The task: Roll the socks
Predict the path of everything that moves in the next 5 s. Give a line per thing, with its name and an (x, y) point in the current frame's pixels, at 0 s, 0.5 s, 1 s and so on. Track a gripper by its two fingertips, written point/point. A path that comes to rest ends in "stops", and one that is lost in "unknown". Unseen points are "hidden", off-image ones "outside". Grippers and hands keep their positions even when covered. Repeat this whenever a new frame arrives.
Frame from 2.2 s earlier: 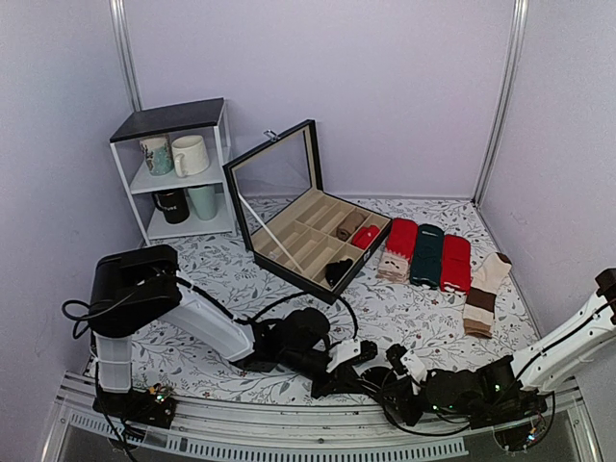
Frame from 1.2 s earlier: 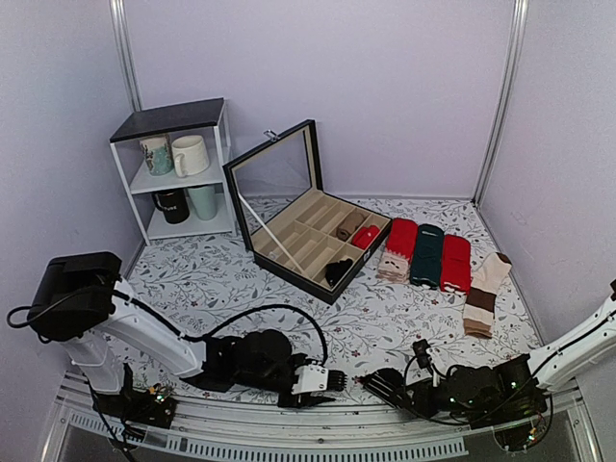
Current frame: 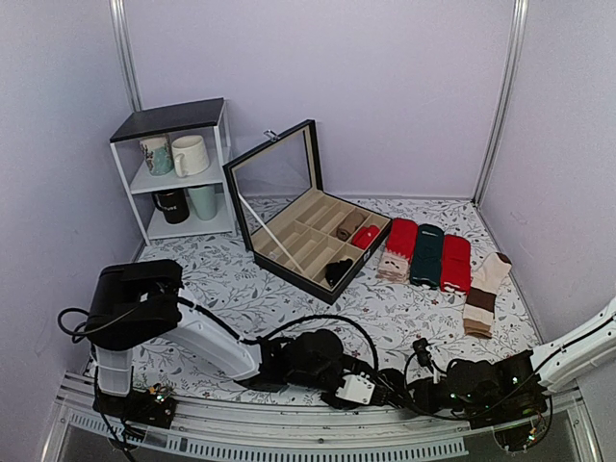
robot's left gripper: (381, 377)/(373, 398) (369, 369)/(362, 394) (385, 373)/(376, 397) (386, 379)/(376, 401) (379, 380)/(375, 390) (377, 384)/(377, 385) (371, 382)/(371, 383) stops
robot's right gripper: (392, 397)/(396, 396) (392, 397)/(396, 396) (391, 397)/(395, 396) (391, 397)/(395, 396) (391, 397)/(395, 396) (390, 394)/(398, 393) (396, 377)/(408, 371) (388, 383)/(408, 370) (381, 388)/(402, 376) (383, 386)/(401, 376) (384, 380)/(398, 369)

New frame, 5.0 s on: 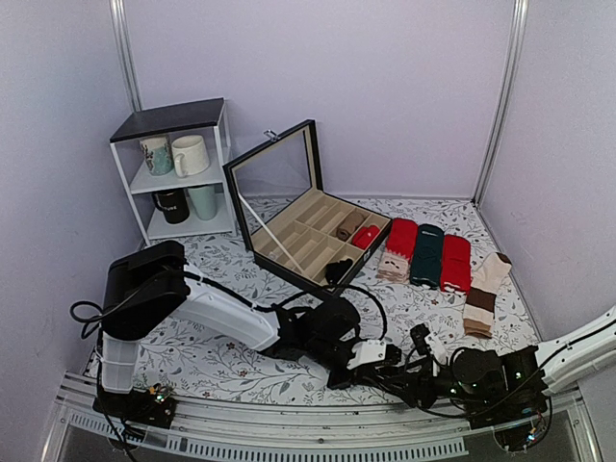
robot's left gripper: (371, 383)/(371, 384) (371, 383)/(371, 384) (373, 378)/(373, 382) (342, 364)/(341, 373) (373, 361)/(366, 381) (384, 374)/(375, 392) (387, 366)/(377, 385) (389, 364)/(378, 383) (392, 366)/(380, 383) (400, 360)/(380, 398) (396, 372)/(379, 401)
robot's right gripper: (384, 381)/(398, 370) (387, 389)/(393, 384) (391, 386)/(394, 385) (393, 388)/(396, 387) stops

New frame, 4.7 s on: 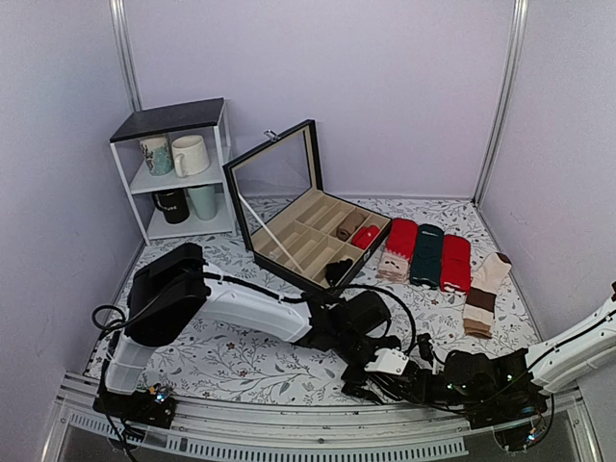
black sock with white stripes: (391, 385) (391, 384) (391, 383) (392, 380) (370, 319) (343, 256) (331, 241) (321, 246) (320, 260) (321, 266) (321, 268)
robot's left gripper: (401, 365)/(380, 402) (393, 375)/(380, 397) (386, 380)/(383, 384) (387, 379)/(386, 381) (364, 334)/(364, 336) (340, 252)/(341, 254) (324, 244)/(326, 245) (318, 252)/(320, 252) (314, 261)/(321, 263) (307, 252)/(338, 260) (309, 232)/(342, 239)
robot's right gripper: (391, 390)/(394, 390) (391, 390)/(394, 391) (391, 390)/(393, 390) (385, 385)/(398, 388) (410, 371)/(423, 375) stops

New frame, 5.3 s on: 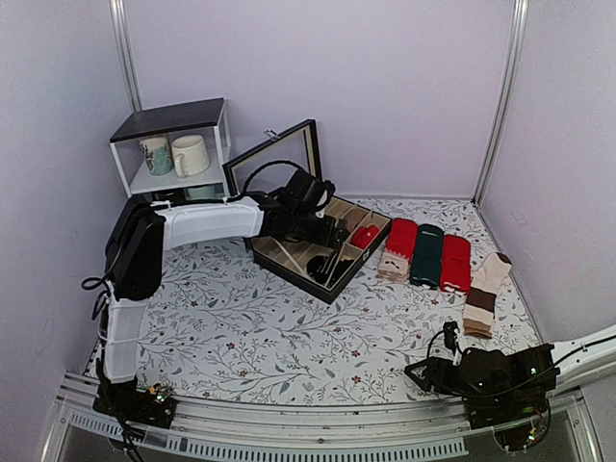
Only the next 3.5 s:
robot's left gripper: (312, 227)/(344, 236) (310, 230)/(342, 248) (308, 242)/(337, 261) (304, 257)/(330, 276) (305, 262)/(331, 282) (313, 269)/(326, 278) (302, 258)/(331, 280) (310, 219)/(342, 242)

